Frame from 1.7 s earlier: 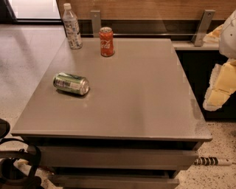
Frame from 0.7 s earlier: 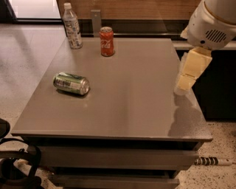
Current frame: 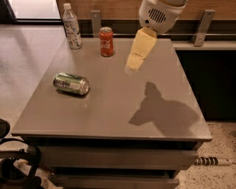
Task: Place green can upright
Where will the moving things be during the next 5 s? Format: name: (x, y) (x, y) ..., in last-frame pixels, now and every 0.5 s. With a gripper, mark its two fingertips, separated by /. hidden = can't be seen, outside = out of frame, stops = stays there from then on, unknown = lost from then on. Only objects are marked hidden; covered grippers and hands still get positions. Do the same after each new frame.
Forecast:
robot gripper: (130, 73)/(146, 23) (108, 70)/(128, 23) (93, 70)/(116, 25) (82, 70)/(106, 28) (70, 75)/(95, 35) (62, 82)/(90, 43) (57, 88)/(87, 50) (54, 93)/(84, 58) (53, 98)/(83, 64) (58, 99)/(81, 71) (63, 96)/(77, 75)

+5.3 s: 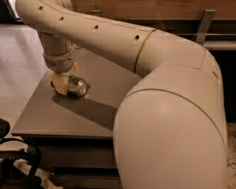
green soda can: (69, 85) (69, 85) (69, 85) (69, 85) (68, 84) (69, 76) (68, 65) (70, 59) (69, 56) (66, 56) (62, 57)
robot gripper: (64, 94)/(75, 77) (64, 94)/(75, 77) (63, 94)/(75, 77) (63, 94)/(75, 77) (63, 94)/(75, 76) (64, 86)/(75, 68) (63, 76)/(75, 57) (63, 70)/(74, 52) (62, 67)/(73, 49) (59, 66)/(70, 48) (56, 68)/(65, 48)

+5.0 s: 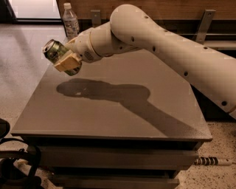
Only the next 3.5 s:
green soda can: (62, 57) (61, 58) (60, 62) (58, 64) (58, 67) (61, 72) stops
robot gripper: (56, 68)/(65, 48) (55, 68)/(64, 49) (53, 72)/(62, 53) (51, 73)/(61, 55) (51, 76)/(61, 58) (52, 80)/(64, 64) (53, 80)/(65, 65) (53, 80)/(65, 65)

